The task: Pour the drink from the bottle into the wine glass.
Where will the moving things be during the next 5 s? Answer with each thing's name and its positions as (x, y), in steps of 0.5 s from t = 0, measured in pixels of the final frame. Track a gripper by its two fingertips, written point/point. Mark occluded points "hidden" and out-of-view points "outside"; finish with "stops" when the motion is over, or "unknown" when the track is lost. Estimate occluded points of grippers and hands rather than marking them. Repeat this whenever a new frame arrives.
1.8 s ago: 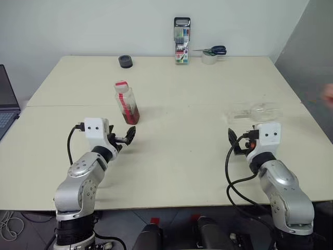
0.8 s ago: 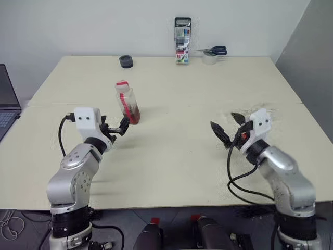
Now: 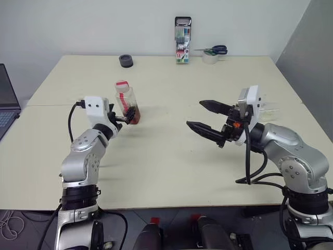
clear bottle with red stripe: (127, 104) (127, 104) (127, 104) (127, 104) (136, 104) (158, 106) (180, 108) (186, 111) (184, 115) (183, 122) (186, 121)
white bottle cap with red stripe: (122, 85) (122, 85) (122, 85) (122, 85) (131, 86) (156, 86) (180, 87) (187, 91) (186, 94) stops
left gripper: (113, 104)/(135, 107) (117, 95)/(139, 97) (120, 93)/(142, 95) (120, 92)/(139, 93) (131, 92)/(145, 94) (159, 95)/(170, 100) (186, 98)/(194, 107) (194, 103)/(200, 111) (193, 104)/(199, 113) (194, 108)/(200, 119) (197, 106)/(203, 117)
right gripper: (186, 122)/(199, 102) (185, 120)/(199, 102) (185, 121)/(199, 102) (185, 119)/(200, 101) (183, 114)/(199, 97) (178, 106)/(195, 89) (173, 97)/(192, 81) (171, 98)/(188, 81) (173, 97)/(184, 84) (173, 101)/(177, 87) (173, 102)/(183, 87)

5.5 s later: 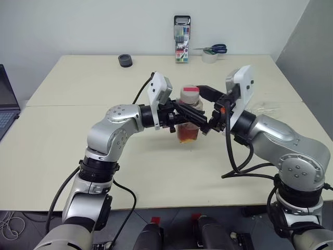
clear bottle with red stripe: (189, 117) (188, 117) (186, 119) (192, 124) (193, 117) (193, 115) stops
white bottle cap with red stripe: (190, 93) (189, 93) (189, 96) (195, 99) (196, 93) (197, 91) stops
left gripper: (199, 102)/(206, 113) (197, 102)/(203, 112) (197, 106)/(203, 116) (203, 110)/(209, 121) (204, 104)/(209, 115) (204, 102)/(210, 113) stops
right gripper: (173, 103)/(194, 86) (173, 97)/(190, 84) (176, 97)/(186, 86) (177, 105)/(181, 88) (178, 104)/(188, 83) (178, 95)/(190, 79) (179, 85)/(189, 76) (180, 87)/(192, 75) (180, 88)/(196, 73) (183, 93)/(202, 76) (191, 97)/(209, 80)

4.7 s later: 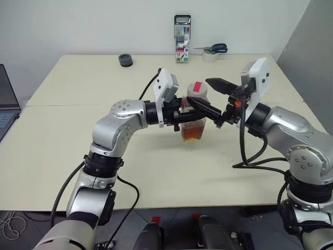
clear bottle with red stripe: (194, 114) (194, 114) (192, 114) (194, 112) (194, 111) (194, 111) (194, 111) (194, 110) (194, 109) (196, 109) (199, 108)
white bottle cap with red stripe: (197, 90) (197, 90) (195, 90) (197, 87) (197, 87) (197, 86) (198, 86) (197, 85) (208, 74) (222, 97) (243, 142)
left gripper: (204, 102)/(210, 112) (204, 101)/(210, 111) (203, 101)/(209, 111) (204, 99)/(210, 109) (204, 98)/(211, 108) (204, 98)/(211, 108) (204, 98)/(211, 108) (204, 98)/(211, 108) (205, 96)/(211, 106) (207, 96)/(213, 107) (209, 96)/(215, 107)
right gripper: (186, 97)/(206, 80) (194, 97)/(211, 80) (205, 96)/(223, 81) (192, 97)/(208, 80) (188, 92)/(204, 75) (186, 89)/(202, 73) (183, 88)/(197, 71) (186, 82)/(194, 73) (195, 74)/(203, 62) (212, 92)/(221, 85) (236, 134)/(249, 132)

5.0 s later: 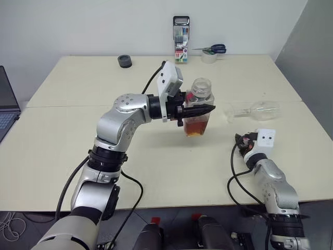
clear bottle with red stripe: (199, 108) (192, 103) (176, 91) (114, 82) (112, 105) (111, 106) (110, 106) (113, 106) (108, 107) stops
left gripper: (209, 96)/(215, 107) (200, 91)/(208, 100) (180, 78)/(190, 84) (105, 68)/(121, 68) (102, 92)/(118, 92) (99, 94)/(120, 94) (99, 102)/(121, 103) (108, 115)/(130, 120) (147, 106)/(164, 121) (162, 110)/(175, 128) (166, 110)/(178, 129)
right gripper: (236, 134)/(249, 132) (223, 119)/(239, 111) (200, 111)/(215, 94) (184, 104)/(197, 85) (181, 102)/(195, 84) (181, 102)/(195, 83) (182, 104)/(196, 87) (196, 119)/(213, 107) (235, 102)/(239, 108) (246, 102)/(248, 115) (241, 106)/(243, 116)

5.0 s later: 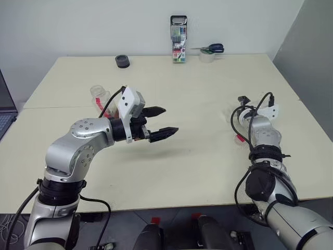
clear bottle with red stripe: (106, 108) (104, 109) (104, 109) (112, 106) (99, 109) (106, 107) (105, 108) (107, 107) (109, 107) stops
clear wine glass: (251, 111) (235, 105) (215, 98) (229, 114) (183, 92) (168, 100) (168, 102) (170, 102) (173, 102) stops
left gripper: (166, 110)/(178, 129) (166, 112)/(179, 130) (165, 114)/(178, 133) (159, 115)/(173, 133) (131, 119)/(151, 132) (107, 132)/(131, 139) (104, 130)/(129, 137) (99, 128)/(124, 134) (81, 124)/(107, 127) (92, 111)/(116, 116) (96, 105)/(120, 109)
right gripper: (241, 106)/(243, 116) (227, 108)/(230, 112) (210, 108)/(215, 108) (223, 123)/(229, 123) (177, 102)/(183, 101) (165, 110)/(171, 108) (163, 115)/(174, 111) (163, 125)/(180, 116) (179, 133)/(189, 115) (174, 132)/(182, 107) (173, 129)/(184, 106)

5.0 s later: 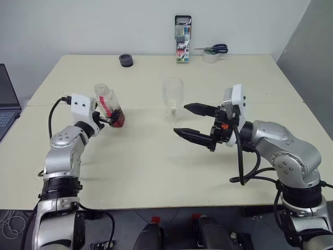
clear bottle with red stripe: (110, 106) (110, 106) (111, 106) (139, 76) (145, 69) (147, 67) (147, 64) (144, 61) (145, 59) (146, 58) (143, 55)
left gripper: (96, 105)/(120, 109) (104, 101)/(128, 103) (106, 101)/(122, 103) (139, 70)/(151, 79) (147, 61)/(157, 74) (150, 56)/(153, 73) (150, 53)/(149, 71) (147, 51)/(145, 68) (148, 49)/(145, 67) (149, 48)/(145, 65) (148, 45)/(142, 62)
right gripper: (173, 129)/(184, 106) (175, 123)/(187, 102) (177, 120)/(190, 99) (185, 102)/(204, 80) (184, 98)/(203, 79) (187, 97)/(207, 78) (186, 96)/(207, 77) (186, 96)/(206, 77) (186, 94)/(206, 75) (185, 92)/(206, 73) (186, 95)/(206, 77)

